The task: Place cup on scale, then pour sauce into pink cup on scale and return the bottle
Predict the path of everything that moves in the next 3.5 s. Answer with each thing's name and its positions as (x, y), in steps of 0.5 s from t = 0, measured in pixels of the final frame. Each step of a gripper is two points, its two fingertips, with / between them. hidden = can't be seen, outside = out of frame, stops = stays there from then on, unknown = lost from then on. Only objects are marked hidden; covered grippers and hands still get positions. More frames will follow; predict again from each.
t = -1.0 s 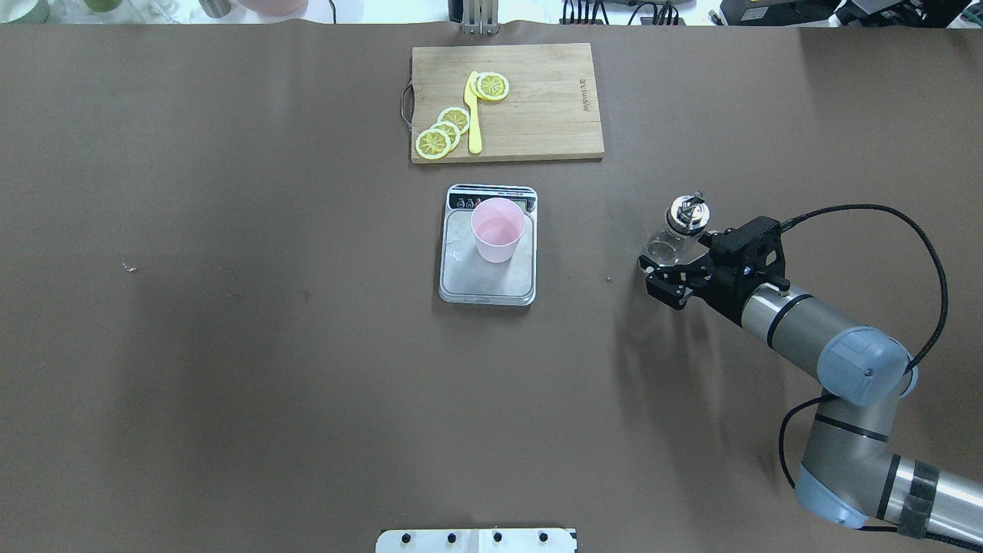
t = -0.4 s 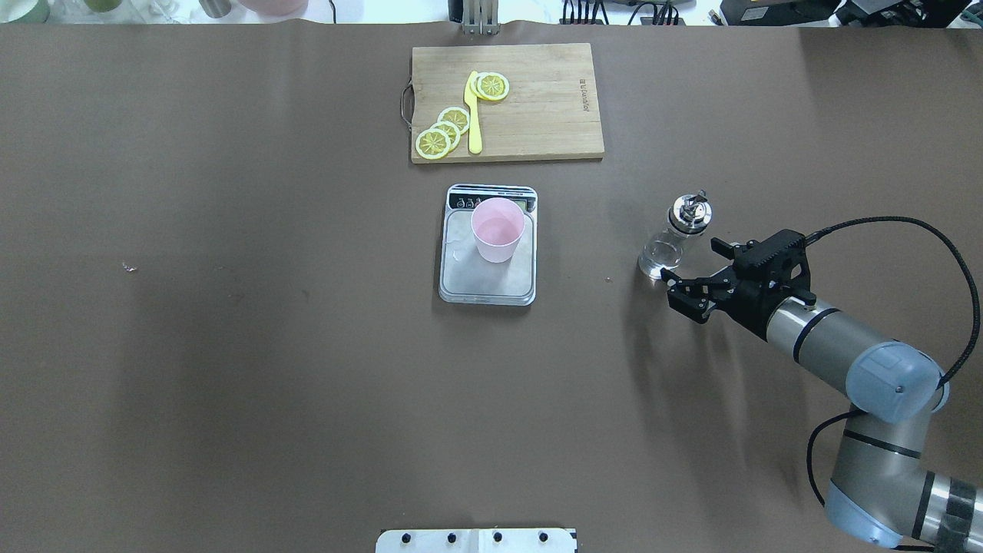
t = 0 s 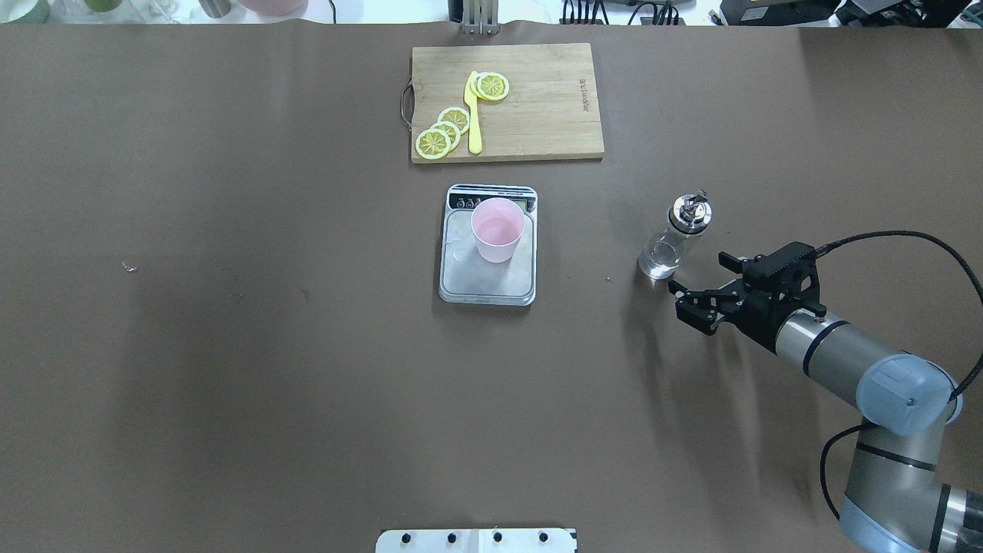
robot's right gripper: (670, 284)/(717, 258) (714, 291)/(761, 265) (805, 260)/(858, 237) (852, 220)/(909, 202) (919, 190)/(976, 172) outside outside outside

